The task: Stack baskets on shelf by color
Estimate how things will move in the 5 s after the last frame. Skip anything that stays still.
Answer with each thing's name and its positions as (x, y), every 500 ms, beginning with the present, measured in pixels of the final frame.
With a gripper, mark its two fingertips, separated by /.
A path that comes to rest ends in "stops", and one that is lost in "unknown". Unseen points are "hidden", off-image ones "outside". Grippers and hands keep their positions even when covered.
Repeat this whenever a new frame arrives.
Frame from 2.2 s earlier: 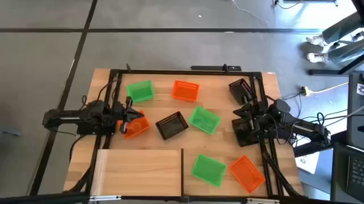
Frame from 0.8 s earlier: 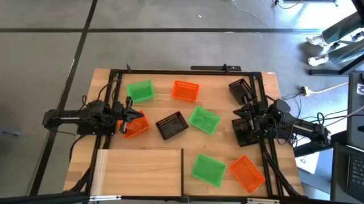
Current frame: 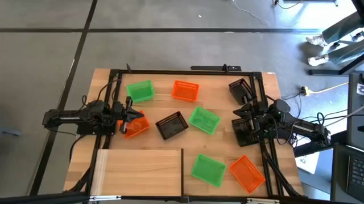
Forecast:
robot's left gripper: (144, 115)/(144, 115) (144, 113)/(144, 113) (138, 102)/(138, 102) (134, 110)/(134, 110) (136, 112)/(136, 112) (134, 113)/(137, 113) (142, 116)/(146, 116) stops

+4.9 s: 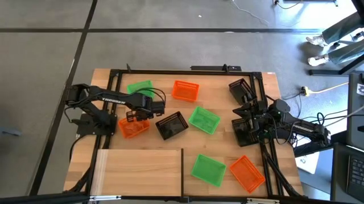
orange plastic basket: (134, 125) (134, 125) (133, 118) (142, 110) (146, 110) (145, 123) (132, 139) (115, 157) (107, 168) stops
robot's left gripper: (144, 117)/(147, 116) (144, 118)/(148, 118) (146, 120)/(146, 120) (149, 118)/(149, 118) (149, 112)/(149, 112) (144, 133)/(144, 133) (128, 155)/(128, 155) (114, 171)/(114, 171) (105, 186)/(105, 186) (106, 186)/(106, 188) (105, 186)/(105, 189)
robot's right gripper: (233, 111)/(232, 110) (232, 107)/(232, 106) (232, 107)/(232, 106) (232, 107)/(232, 106) (233, 105)/(233, 105) (227, 97)/(227, 96) (226, 90)/(226, 90) stops

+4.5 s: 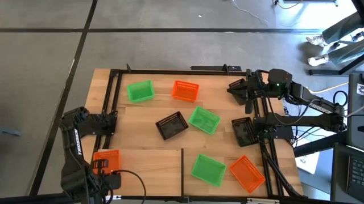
robot's left gripper: (106, 186)/(106, 188) (105, 186)/(105, 189) (121, 167)/(122, 170) (141, 137)/(142, 140) (148, 105)/(150, 107) (142, 94)/(144, 97) stops
robot's right gripper: (226, 91)/(226, 90) (226, 91)/(226, 90) (227, 88)/(227, 87) (230, 88)/(230, 87) (229, 99)/(229, 99) (220, 103)/(221, 102) (212, 110)/(214, 108) (207, 111)/(209, 109) (206, 111)/(208, 110) stops

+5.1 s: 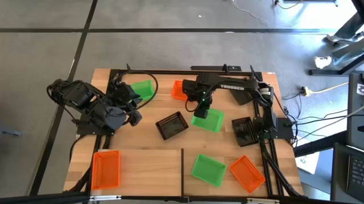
green plastic basket: (208, 119) (197, 115) (185, 109) (170, 98) (164, 87) (163, 75) (162, 72) stops
robot's left gripper: (141, 96)/(143, 99) (141, 96)/(143, 99) (141, 96)/(143, 99) (144, 96)/(146, 99) (150, 92)/(152, 95) (150, 86)/(152, 89) (150, 81)/(152, 84) (154, 80)/(156, 83) (154, 76)/(156, 78) (153, 70)/(155, 73) (153, 69)/(154, 72)
robot's right gripper: (205, 109)/(205, 109) (193, 103)/(193, 103) (178, 102)/(178, 102) (169, 85)/(169, 85) (169, 76)/(169, 76) (171, 64)/(171, 64) stops

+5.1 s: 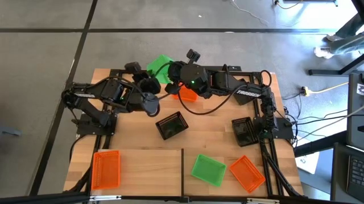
green plastic basket: (160, 69) (160, 69) (161, 71) (161, 72) (162, 73) (162, 81) (156, 99) (143, 134) (139, 159) (138, 166) (137, 170)
robot's left gripper: (153, 69)/(154, 72) (153, 67)/(153, 67) (153, 68)/(153, 68) (154, 69)/(154, 69) (152, 68)/(152, 68) (149, 68)/(149, 68) (147, 87)/(147, 87) (134, 123)/(134, 123) (134, 149)/(134, 149) (131, 154)/(131, 154) (131, 153)/(131, 155)
robot's right gripper: (170, 63)/(170, 63) (170, 63)/(170, 63) (169, 65)/(170, 63) (167, 71)/(169, 68) (173, 76)/(176, 72) (182, 81)/(184, 77) (199, 80)/(201, 75) (205, 104)/(205, 99) (208, 113)/(207, 108) stops

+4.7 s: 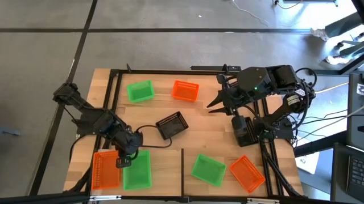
robot's left gripper: (131, 154)/(131, 155) (130, 153)/(131, 156) (136, 141)/(136, 144) (140, 122)/(140, 126) (139, 118)/(139, 121) stops
robot's right gripper: (208, 113)/(207, 108) (208, 113)/(207, 108) (208, 111)/(206, 106) (198, 109)/(198, 105) (189, 107)/(191, 105) (185, 113)/(187, 111) (184, 118)/(186, 116) (183, 121)/(185, 119) (183, 122)/(184, 121) (182, 117)/(182, 117) (177, 105)/(177, 105)

